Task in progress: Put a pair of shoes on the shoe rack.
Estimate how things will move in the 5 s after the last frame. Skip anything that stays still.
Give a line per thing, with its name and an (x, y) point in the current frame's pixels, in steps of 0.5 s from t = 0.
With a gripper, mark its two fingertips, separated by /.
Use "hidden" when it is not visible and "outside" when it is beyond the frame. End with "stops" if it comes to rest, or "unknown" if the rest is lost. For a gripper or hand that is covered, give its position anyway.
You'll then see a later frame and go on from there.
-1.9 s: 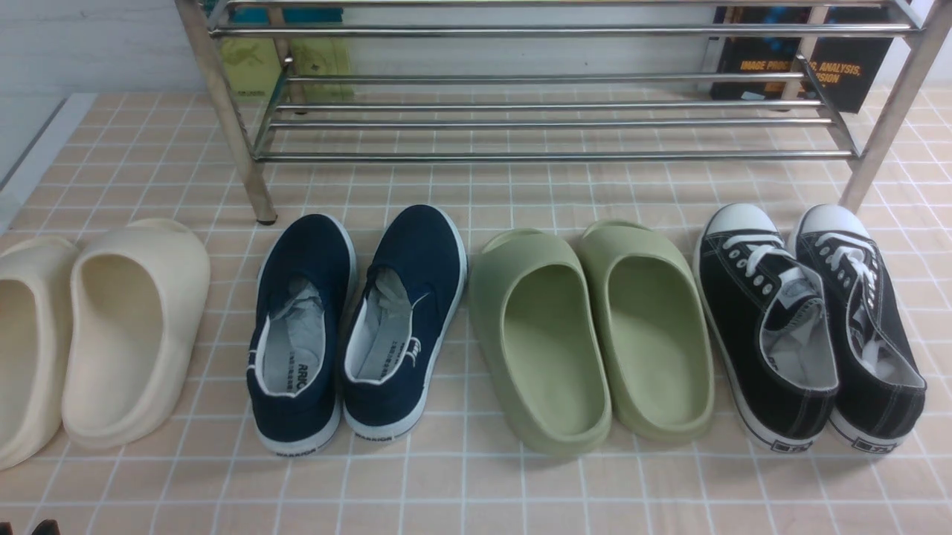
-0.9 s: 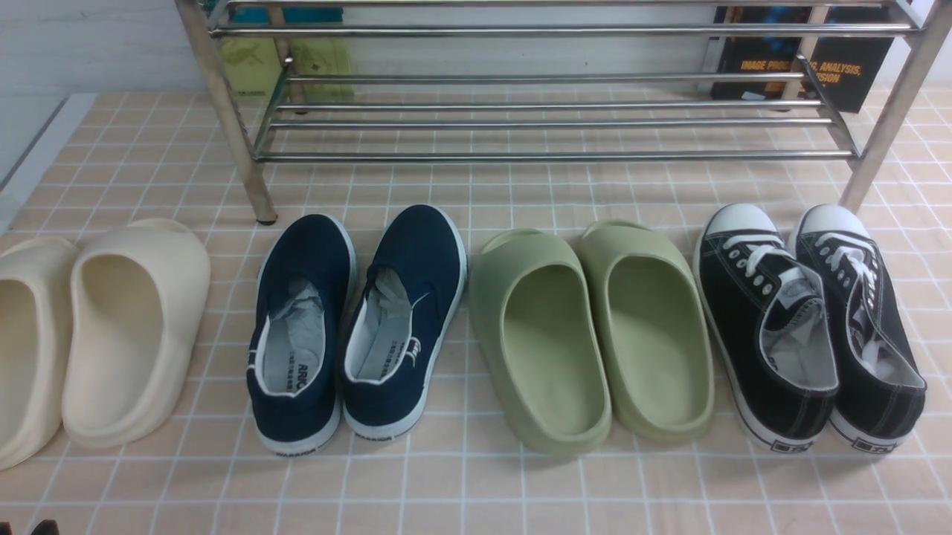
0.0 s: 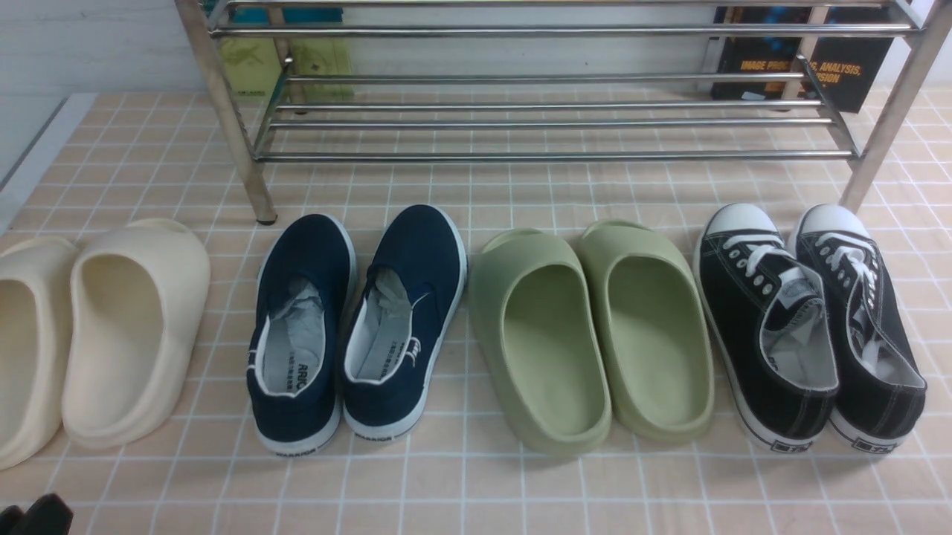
navy slip-on shoe: (300, 334) (300, 334) (300, 334) (300, 334) (300, 334) (298, 338) (283, 289) (303, 202) (340, 144) (359, 122) (363, 121)
robot's left gripper: (29, 499)/(67, 491) (51, 467)/(54, 445) outside (13, 341)/(17, 341) (221, 317)/(284, 318) (269, 361)/(300, 362) (248, 309)/(254, 310) (271, 188)/(277, 187) (330, 146)/(335, 145) (349, 118)/(357, 116) (322, 100)/(350, 94)

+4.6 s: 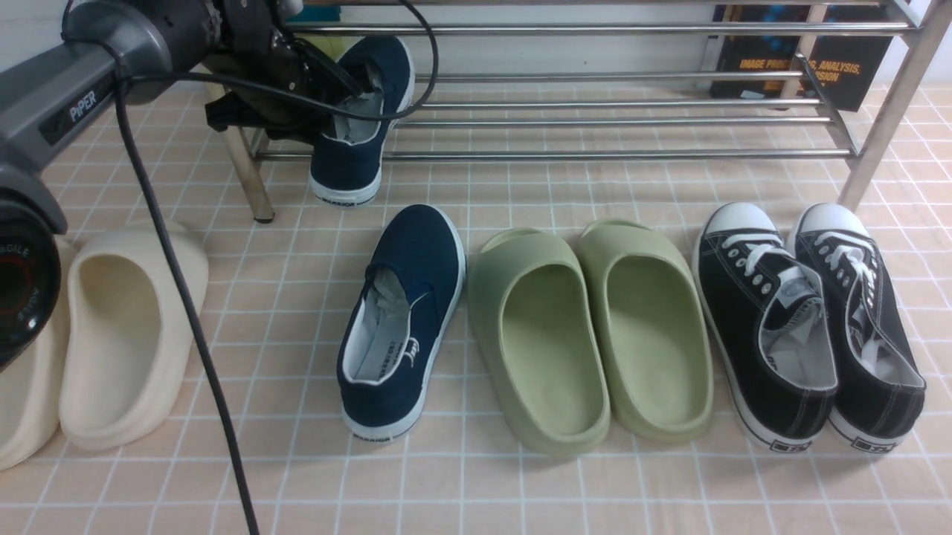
navy slip-on shoe: (402, 322) (402, 322) (402, 322) (402, 322) (402, 322) (402, 322) (402, 322) (402, 322) (402, 322) (419, 245) (438, 190)
robot's left gripper: (348, 114)/(362, 110) (296, 83)/(321, 81) (342, 217)/(343, 217) (371, 162)/(373, 162) (357, 143)/(359, 143) (253, 3)/(258, 4) (243, 215)/(249, 217) (306, 300)/(326, 304) (348, 354)/(393, 359) (365, 307)/(369, 307) (416, 203)/(420, 203)

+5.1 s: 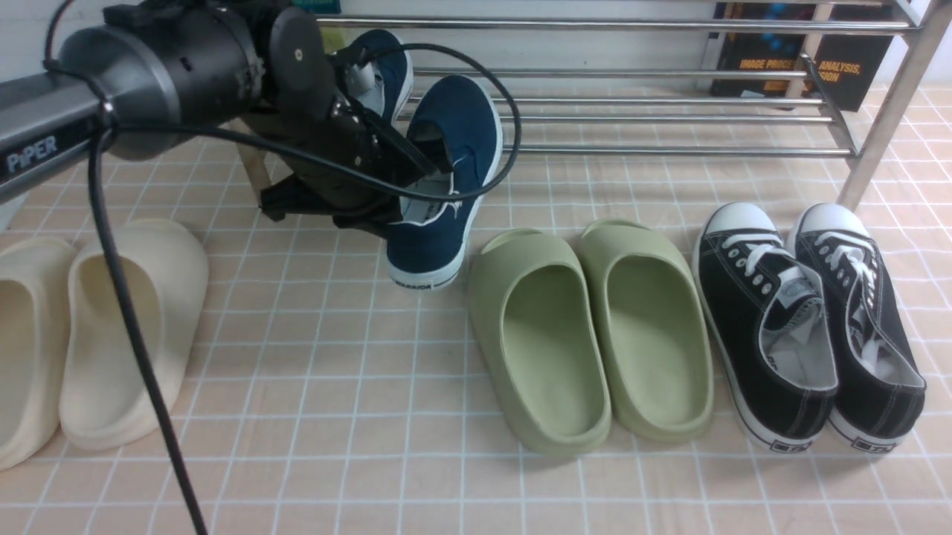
navy slip-on shoe: (442, 181) (448, 106) (451, 105) (457, 124) (458, 123) (460, 123) (465, 124) (459, 123) (449, 120) stops
robot's left gripper: (425, 206)/(428, 205) (439, 148)/(443, 147) (448, 122)/(456, 118) (421, 91)/(449, 79) (438, 158)/(438, 158) (459, 142)/(460, 142) (421, 92)/(421, 92) (522, 172)/(522, 172) (459, 92)/(460, 92) (422, 50)/(423, 50) (451, 173)/(452, 173)

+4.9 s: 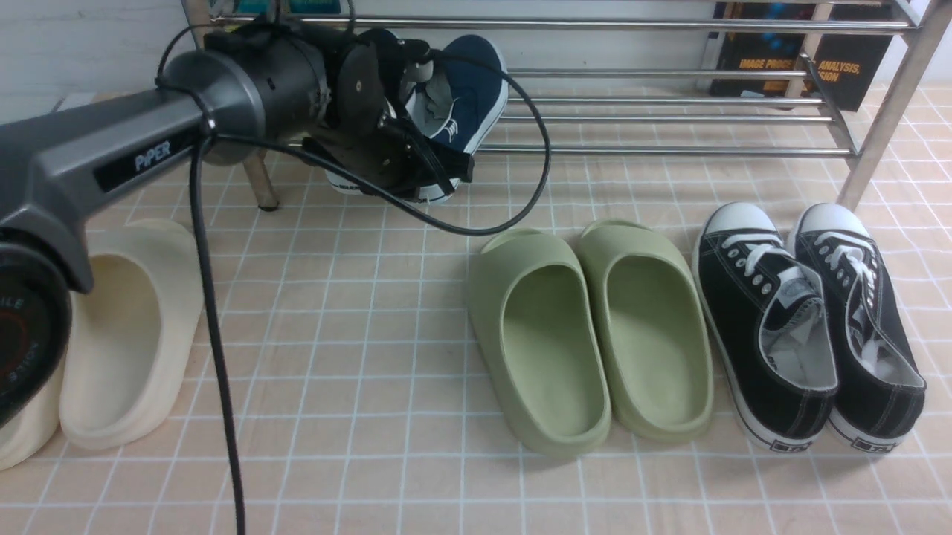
navy slip-on shoe: (449, 119) (455, 95) (454, 107) stops
robot's left gripper: (447, 173)/(448, 173) (466, 120)/(467, 120) (388, 17)/(390, 17) (160, 107)/(164, 108) outside outside outside (16, 488)/(19, 488) (26, 513)/(30, 513) stops

